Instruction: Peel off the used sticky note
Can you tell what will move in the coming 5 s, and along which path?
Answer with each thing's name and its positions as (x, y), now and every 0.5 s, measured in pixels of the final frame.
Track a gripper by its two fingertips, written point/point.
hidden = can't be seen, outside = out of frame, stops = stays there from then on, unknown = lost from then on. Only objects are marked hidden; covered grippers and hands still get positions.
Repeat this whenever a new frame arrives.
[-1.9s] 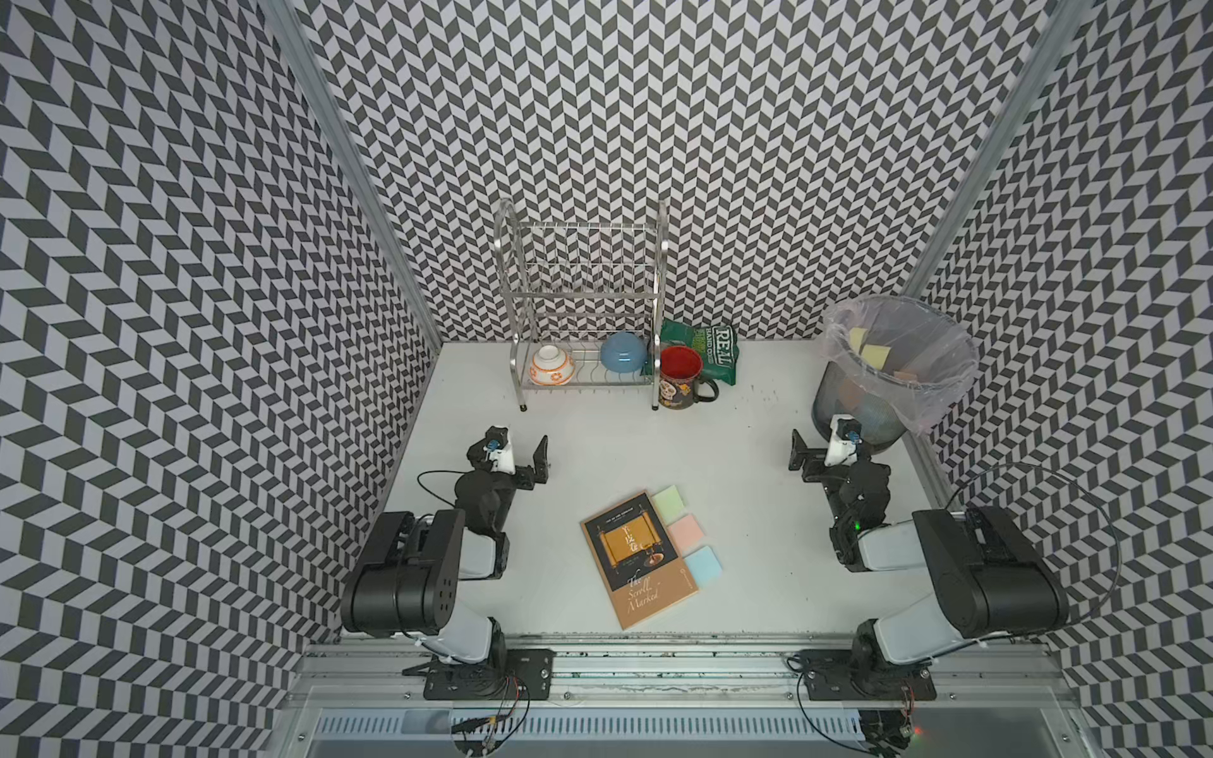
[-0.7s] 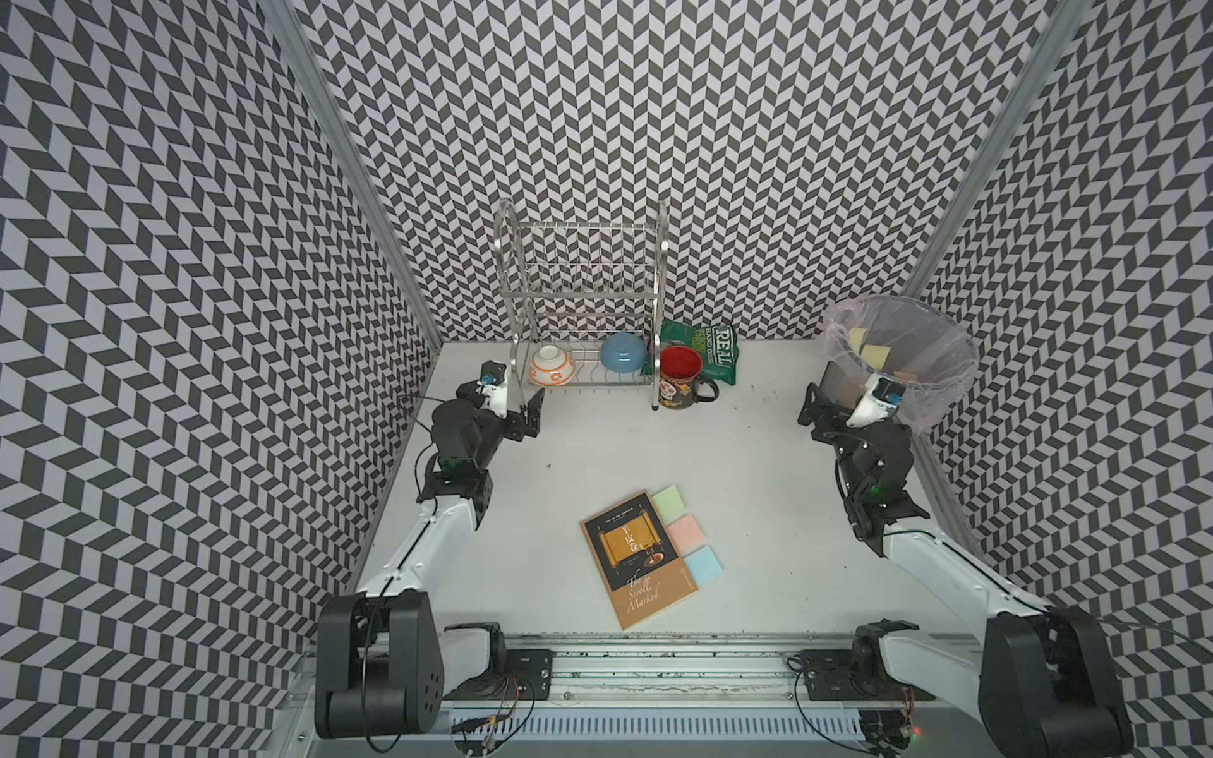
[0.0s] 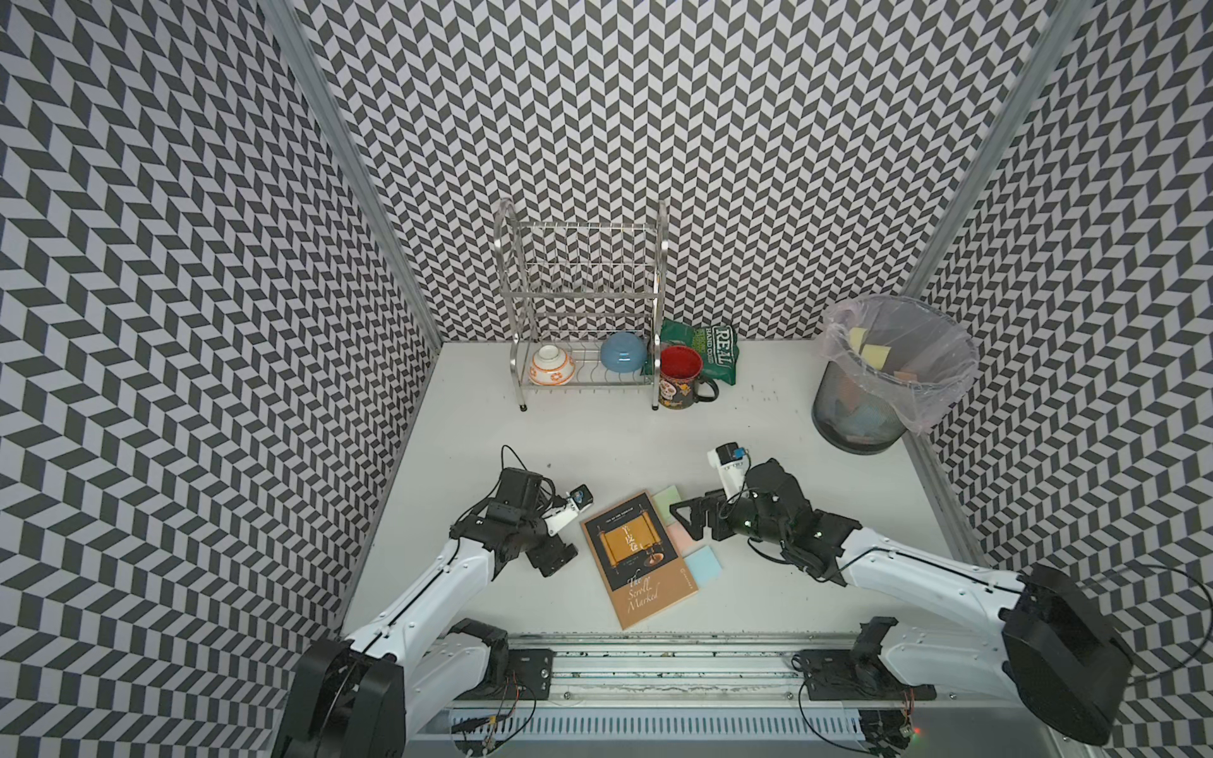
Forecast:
brown and black book: (639, 557) (646, 555) (649, 553) (652, 551) (652, 551) (650, 551) (649, 548) (651, 540) (655, 531) stops
green sticky note: (669, 504) (682, 508) (690, 511) (697, 514) (697, 514) (699, 514) (698, 510) (700, 504) (704, 497) (707, 491) hidden
robot's left gripper: (550, 509)/(573, 550) (570, 500)/(594, 540) (578, 483)/(604, 519) (574, 493)/(598, 533) (582, 520)/(596, 550) (590, 524)/(599, 543) (591, 521)/(600, 541) (602, 500)/(613, 520) (589, 493)/(604, 517) (578, 461)/(604, 486) (605, 475)/(629, 503)
robot's right gripper: (671, 509)/(705, 498) (644, 542)/(675, 526) (651, 540)/(688, 531) (655, 538)/(692, 531) (658, 552)/(681, 546) (654, 638)/(668, 622) (645, 632)/(663, 614) (640, 611)/(660, 596) (646, 588)/(668, 574) (677, 477)/(702, 479) (678, 488)/(706, 492)

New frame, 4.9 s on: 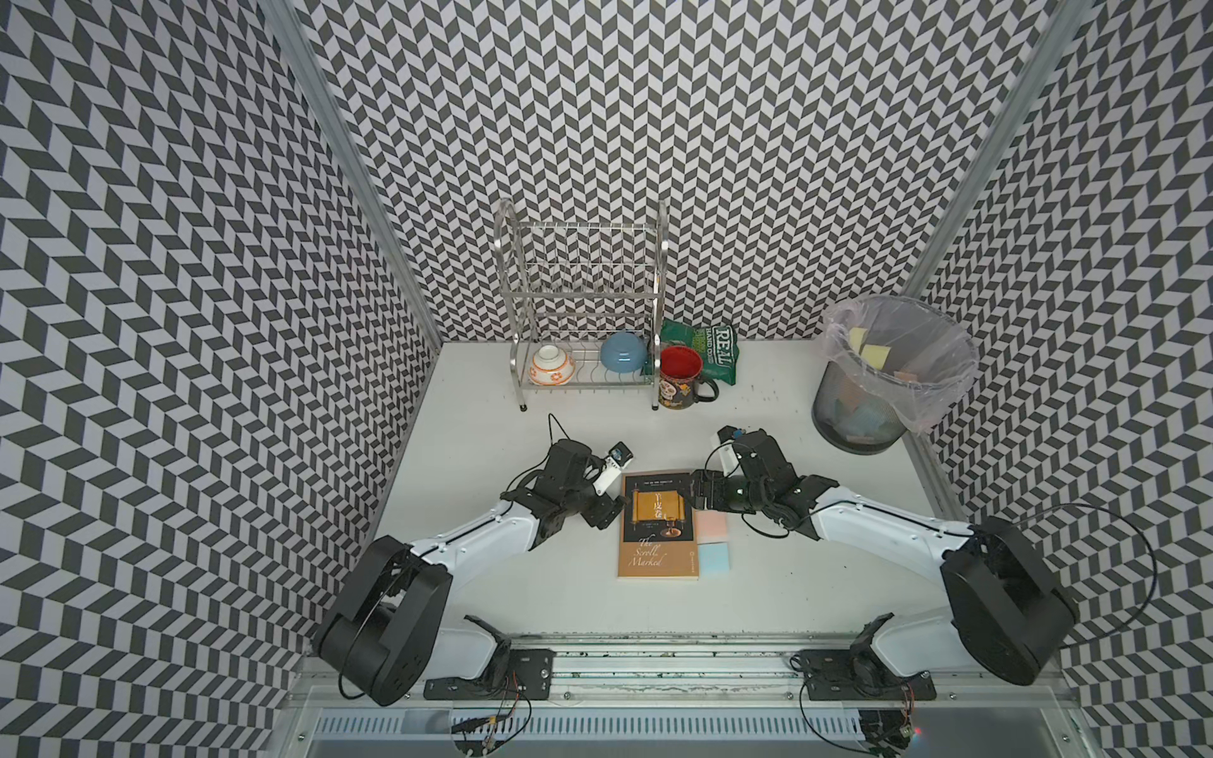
robot's right gripper: (678, 488)/(706, 492) (676, 492)/(704, 496) (672, 491)/(698, 494) (669, 489)/(694, 493) (669, 487)/(695, 491) (671, 487)/(697, 490) (664, 485)/(690, 489) (667, 487)/(694, 490) (666, 488)/(691, 491) (660, 486)/(682, 488) (661, 493)/(677, 495)

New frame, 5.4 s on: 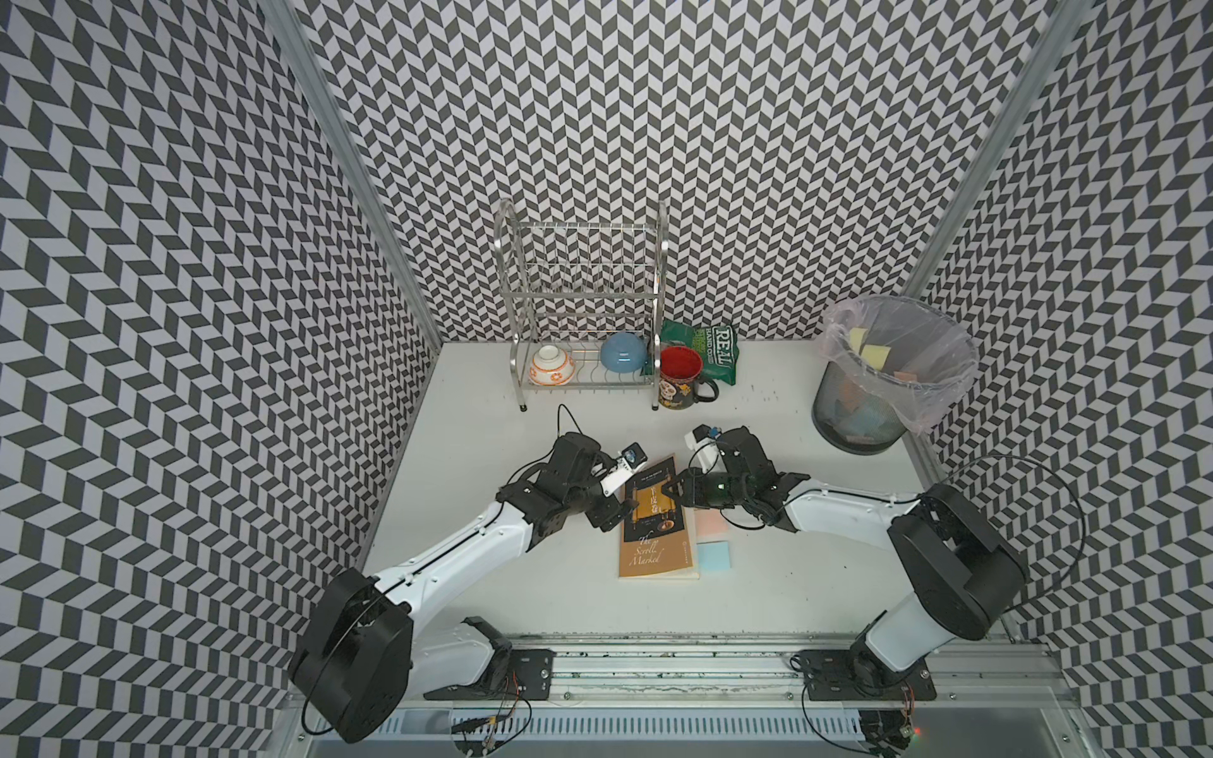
green sticky note: hidden hidden hidden hidden hidden hidden (713, 489) (713, 488) (713, 487) (729, 479) (776, 422)
robot's left gripper: (613, 469)/(635, 503) (621, 495)/(642, 544) (631, 509)/(649, 562) (641, 510)/(662, 561) (640, 505)/(667, 551) (643, 511)/(656, 531) (647, 523)/(648, 523) stops
robot's right gripper: (661, 490)/(667, 491) (655, 481)/(656, 481) (660, 471)/(662, 472) (663, 465)/(664, 467) (662, 460)/(663, 461) (663, 459)/(664, 460) (659, 451)/(673, 465) (708, 435)/(729, 449) (717, 490)/(734, 500) (724, 490)/(725, 491) (766, 460)/(767, 461)

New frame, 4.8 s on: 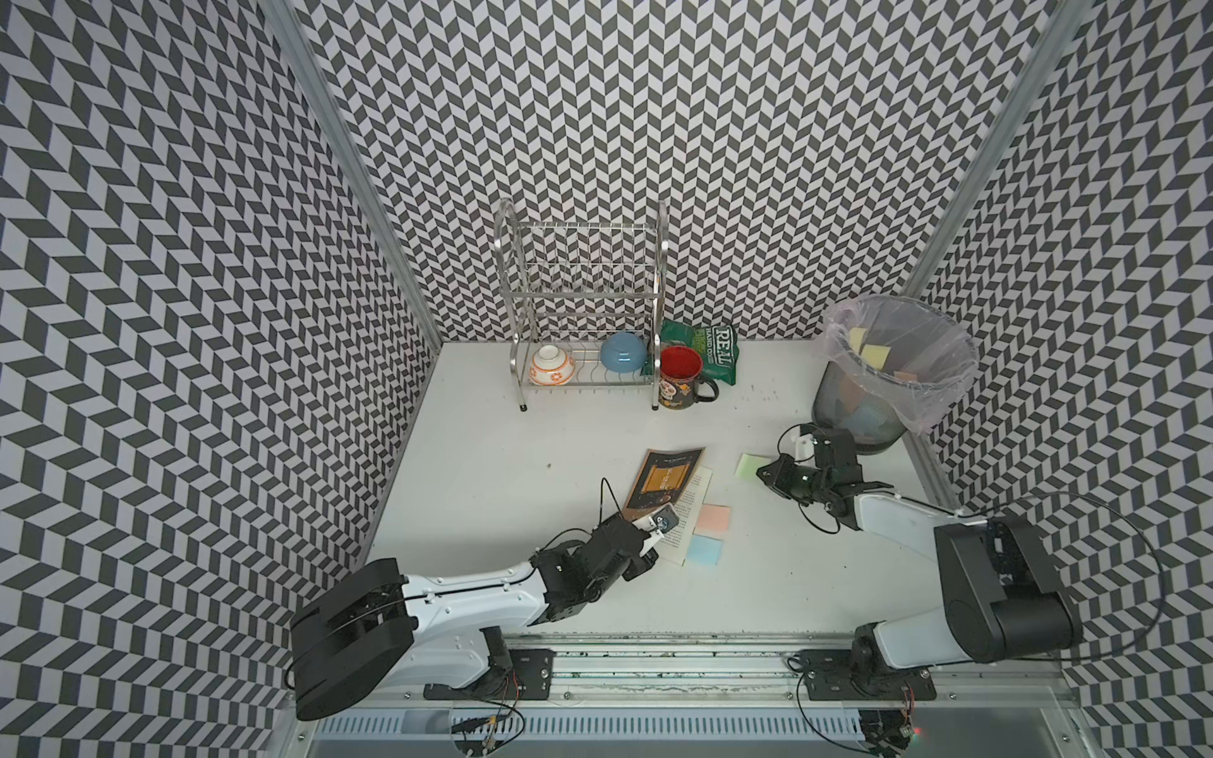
green sticky note: (752, 468) (811, 352) (887, 319) (882, 332) (873, 341) (868, 347) stops
robot's left gripper: (647, 519)/(648, 520) (648, 520)/(648, 520) (648, 521)/(649, 521) (648, 521)/(649, 521) (648, 521)/(649, 522) (652, 522)/(663, 543) (642, 496)/(654, 517) (627, 502)/(638, 518) stops
robot's right gripper: (756, 472)/(758, 473) (818, 364)/(819, 365) (911, 323)/(913, 324) (890, 309)/(917, 326) (804, 347)/(828, 361) (709, 491)/(731, 503) (699, 497)/(720, 508) (683, 501)/(707, 514) stops

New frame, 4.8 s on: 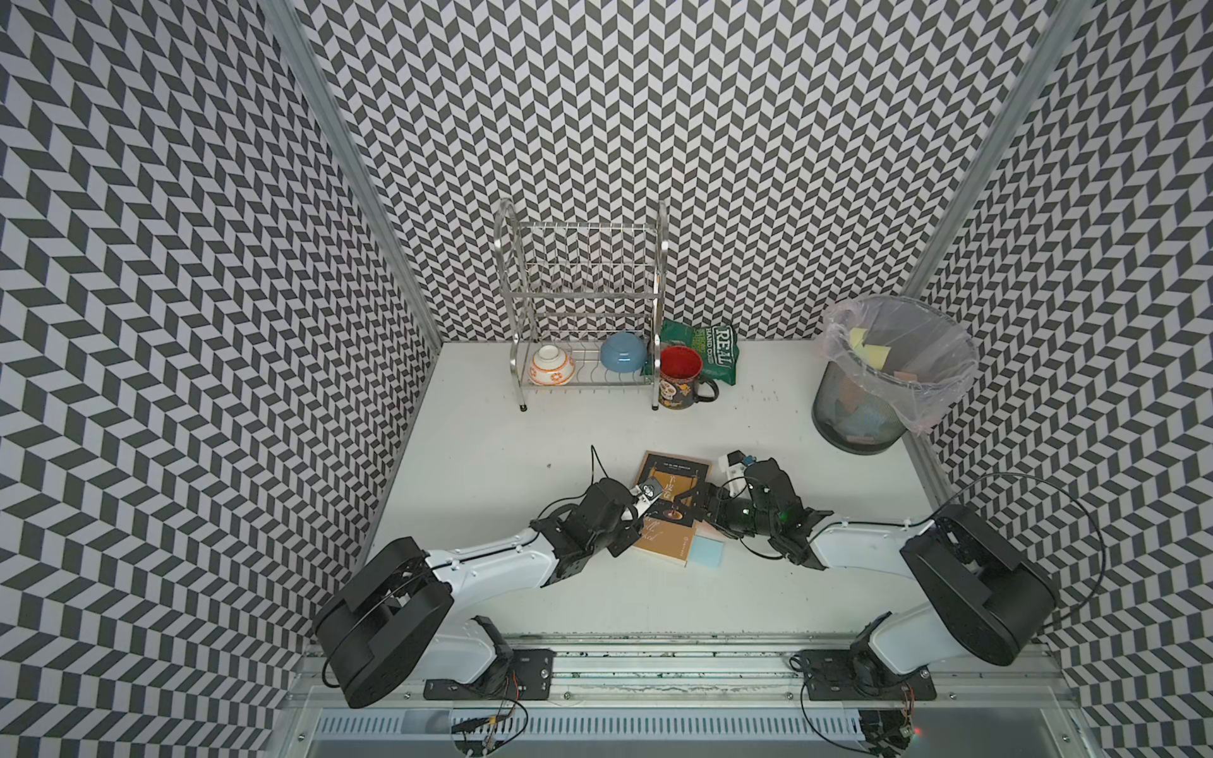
robot's left gripper: (628, 501)/(639, 516) (633, 498)/(643, 512) (607, 468)/(619, 479) (601, 476)/(613, 486) (612, 482)/(623, 493) stops

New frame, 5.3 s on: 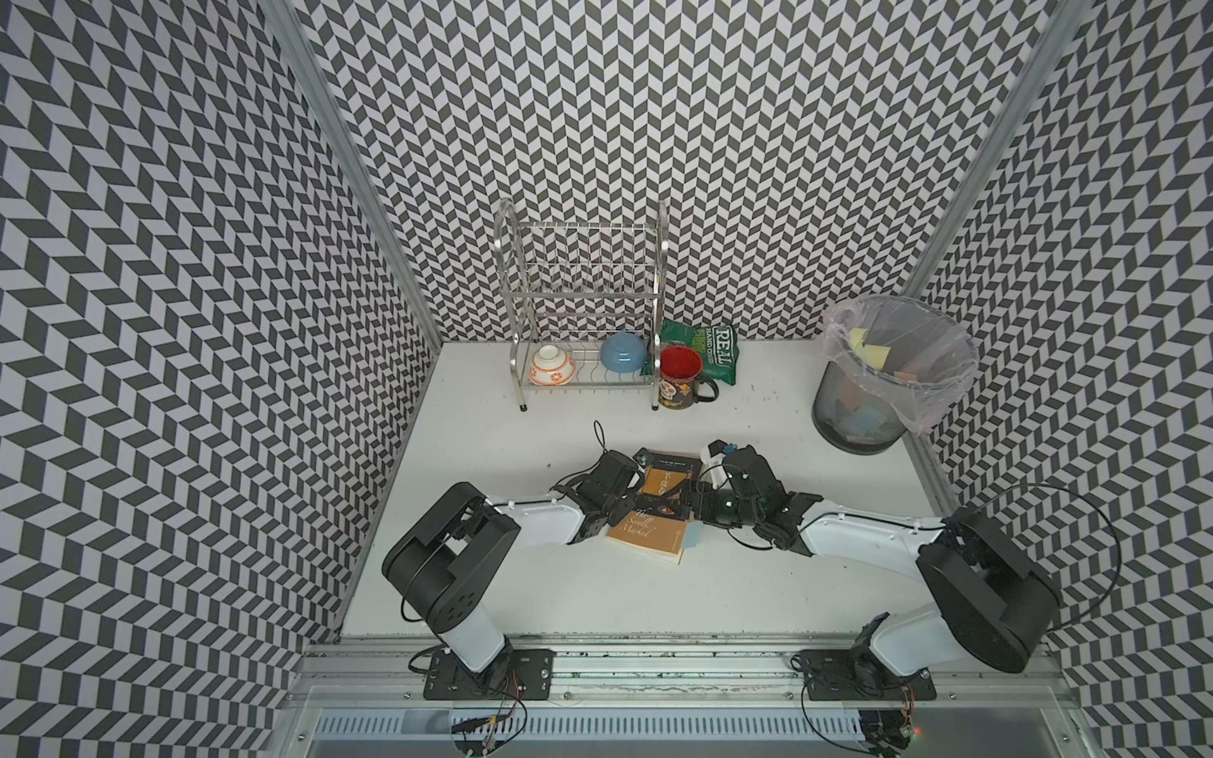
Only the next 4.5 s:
robot's left gripper: (612, 481)/(622, 491) (612, 481)/(622, 491) (612, 481)/(622, 492) (612, 482)/(622, 492) (613, 481)/(623, 491) (614, 482)/(624, 492) (631, 459)/(648, 484) (641, 518)/(656, 572) (657, 517)/(672, 569) (650, 501)/(670, 542)
robot's right gripper: (661, 499)/(689, 507) (657, 496)/(684, 501) (649, 495)/(680, 497) (653, 503)/(683, 506) (658, 506)/(681, 513) (669, 480)/(688, 489) (674, 478)/(676, 479) stops

